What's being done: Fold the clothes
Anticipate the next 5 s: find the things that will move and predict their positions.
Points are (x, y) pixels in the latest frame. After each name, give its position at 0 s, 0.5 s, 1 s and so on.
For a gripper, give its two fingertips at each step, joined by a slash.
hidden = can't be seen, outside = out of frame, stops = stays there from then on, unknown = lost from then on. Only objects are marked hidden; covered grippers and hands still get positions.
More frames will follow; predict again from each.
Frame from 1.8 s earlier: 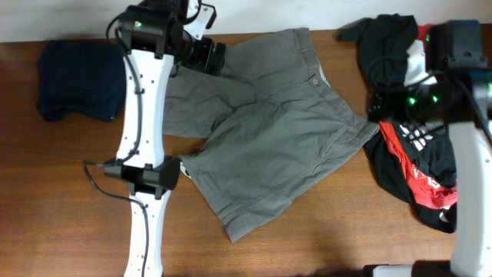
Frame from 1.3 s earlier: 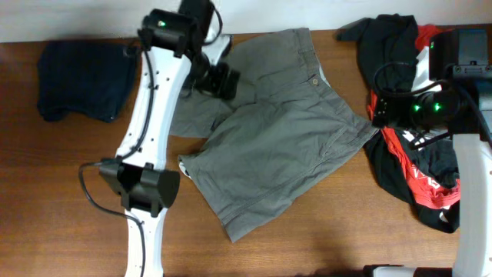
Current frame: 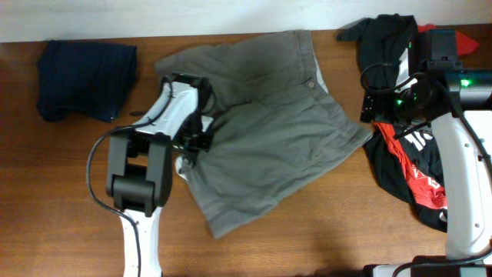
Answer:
grey shorts: (258, 126) (240, 123) (233, 122) (233, 122) (233, 122) (233, 122) (233, 122) (233, 122) (232, 121) stops
robot's left gripper: (192, 162)/(192, 162) (158, 141)/(173, 142) (154, 99)/(180, 101) (141, 98)/(172, 100) (126, 152)/(163, 143) (158, 195)/(186, 182) (165, 211)/(189, 199) (164, 220)/(188, 208) (167, 218)/(184, 209) (174, 207)/(175, 207) (174, 204)/(174, 204)
robot's right gripper: (363, 112)/(404, 119) (360, 107)/(400, 115) (358, 112)/(397, 119) (367, 131)/(410, 139) (367, 135)/(409, 146) (345, 145)/(380, 154) (336, 144)/(369, 151) (331, 142)/(364, 148) (331, 141)/(364, 147) (327, 142)/(355, 148) (318, 150)/(344, 156)

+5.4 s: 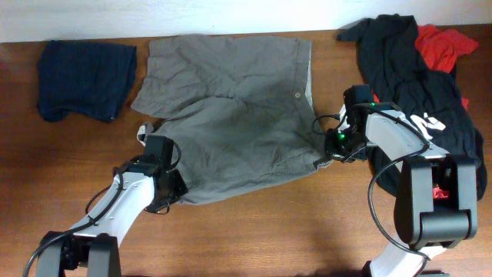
grey shorts: (231, 117) (245, 120) (260, 123) (262, 121) (270, 115) (279, 111) (280, 111) (280, 111) (280, 111) (265, 114) (251, 117)
robot's left gripper: (172, 198)/(172, 198) (157, 157)/(157, 157) (149, 151)/(149, 151) (159, 101)/(160, 101) (196, 67)/(196, 67) (210, 56)/(210, 56) (187, 58)/(220, 54) (197, 70)/(228, 81) (216, 87)/(217, 88) (193, 121)/(194, 121) (186, 135)/(186, 135)
robot's right gripper: (328, 156)/(333, 157) (348, 157)/(348, 158) (364, 182)/(364, 182) (360, 159)/(360, 159) (371, 141)/(372, 141) (377, 121)/(377, 121) (370, 112)/(394, 123) (368, 112)/(373, 113) (350, 110)/(354, 110) (348, 114)/(354, 115) (334, 128)/(344, 133)

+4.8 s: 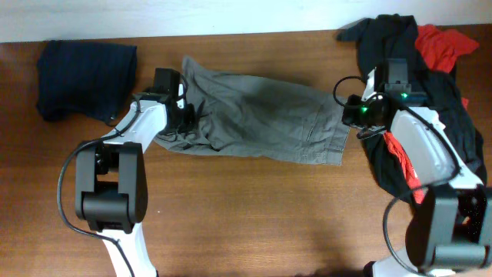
grey shorts: (251, 115) (250, 119) (250, 119) (250, 119) (250, 119) (250, 119) (250, 119) (250, 119) (261, 132) (261, 137) (217, 127)
robot's left gripper: (186, 128)/(188, 127) (185, 124)/(185, 124) (187, 106)/(187, 106) (186, 100)/(186, 100) (182, 84)/(184, 85) (193, 99)/(193, 99) (194, 106)/(194, 106) (194, 107)/(194, 107) (198, 114)/(198, 114) (202, 124)/(202, 124) (204, 122)/(204, 122)
robot's right gripper: (341, 116)/(350, 120) (341, 125)/(357, 133) (336, 127)/(352, 136) (329, 127)/(344, 136) (328, 128)/(342, 136) (327, 128)/(345, 138) (330, 131)/(350, 140) (333, 133)/(335, 133) (353, 148)/(353, 148) (328, 121)/(329, 121) (242, 106)/(243, 106)

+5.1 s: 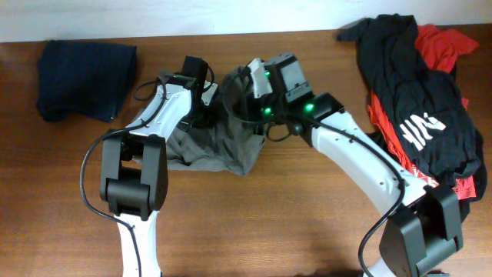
grey shorts: (211, 126) (233, 123) (268, 129) (268, 129) (260, 128) (241, 130) (232, 136) (231, 135) (231, 135) (233, 135) (245, 138)
robot's left gripper: (205, 123)/(205, 123) (189, 118)/(189, 118) (194, 118)/(194, 118) (197, 117)/(197, 117) (204, 129)/(204, 129) (206, 131)/(206, 131) (205, 132)/(205, 132) (154, 96)/(159, 97) (182, 106)/(196, 110) (182, 127)/(205, 128) (219, 129)/(228, 129)
robot's right gripper: (236, 107)/(236, 107) (298, 101)/(298, 101) (331, 101)/(331, 101) (329, 101)/(329, 101) (316, 98)/(316, 97) (244, 99)/(244, 99) (205, 121)/(220, 114) (233, 114)/(254, 110) (266, 109)/(296, 107) (275, 105)/(307, 103) (277, 103)/(309, 102)

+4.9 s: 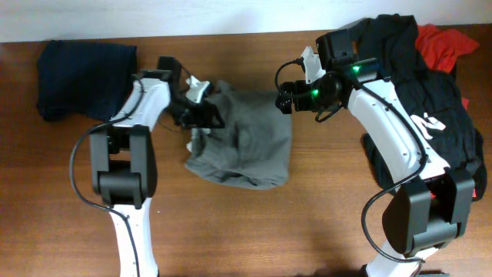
grey shorts: (241, 138) (255, 128) (217, 84) (179, 63) (125, 50) (93, 66) (92, 82) (90, 84) (89, 85) (89, 85) (80, 89)
robot's left gripper: (211, 127)/(225, 126) (235, 120)/(236, 120) (179, 81)/(180, 81) (164, 59)/(165, 58) (98, 26)/(99, 26) (63, 57)/(64, 56) (44, 110)/(61, 96) (41, 80)/(70, 76) (31, 45)/(58, 48) (35, 55)/(64, 60) (37, 65)/(37, 65)
robot's right gripper: (277, 103)/(309, 102) (282, 101)/(314, 101) (286, 98)/(318, 99) stops

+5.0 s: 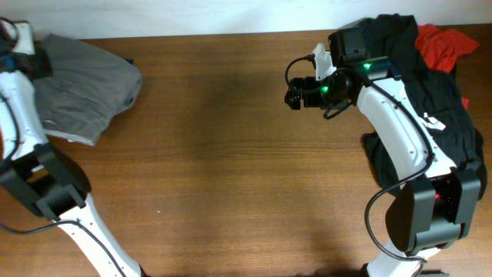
grey shorts: (80, 89) (75, 93) (75, 94) stops
robot's left gripper: (37, 65)/(37, 65) (10, 88)/(35, 79) (23, 41)/(53, 40) (56, 67)/(82, 67) (49, 68)/(84, 66) (49, 39)/(93, 34) (89, 49)/(132, 48) stops
robot's right gripper: (286, 99)/(318, 100) (286, 99)/(318, 99) (286, 99)/(318, 100) (286, 101)/(318, 102) (291, 95)/(325, 93) (308, 63)/(349, 52) (336, 80)/(387, 62) (332, 81)/(382, 64) (361, 49)/(417, 37) (357, 141)/(404, 135) (348, 163)/(389, 160)

